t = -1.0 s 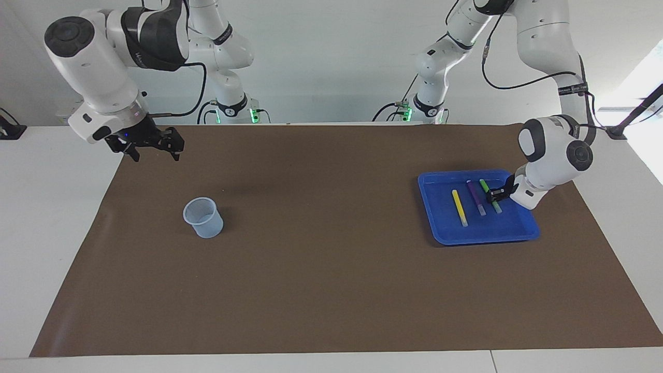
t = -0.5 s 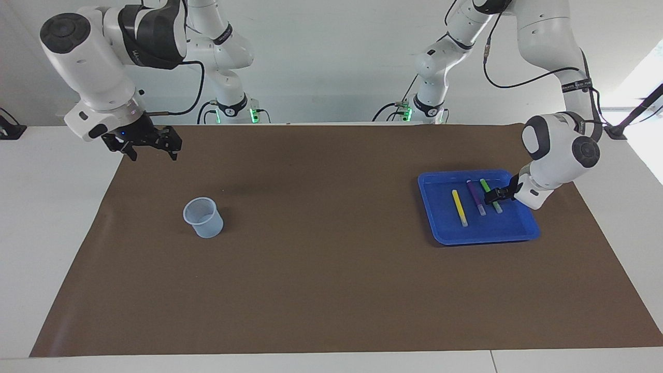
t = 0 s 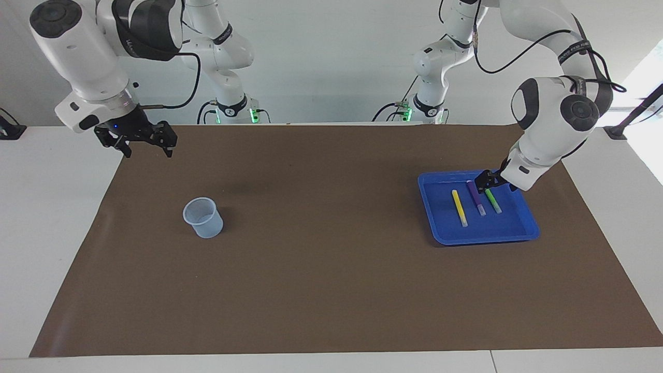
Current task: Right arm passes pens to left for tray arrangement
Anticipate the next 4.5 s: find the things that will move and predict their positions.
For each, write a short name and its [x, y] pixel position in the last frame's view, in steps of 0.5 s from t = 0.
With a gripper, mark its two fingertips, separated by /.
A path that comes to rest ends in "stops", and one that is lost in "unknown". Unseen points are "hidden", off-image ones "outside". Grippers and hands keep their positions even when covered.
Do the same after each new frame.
robot's left gripper: [482, 192]/[512, 189] [474, 153]/[507, 151] [474, 130]/[507, 129] stops

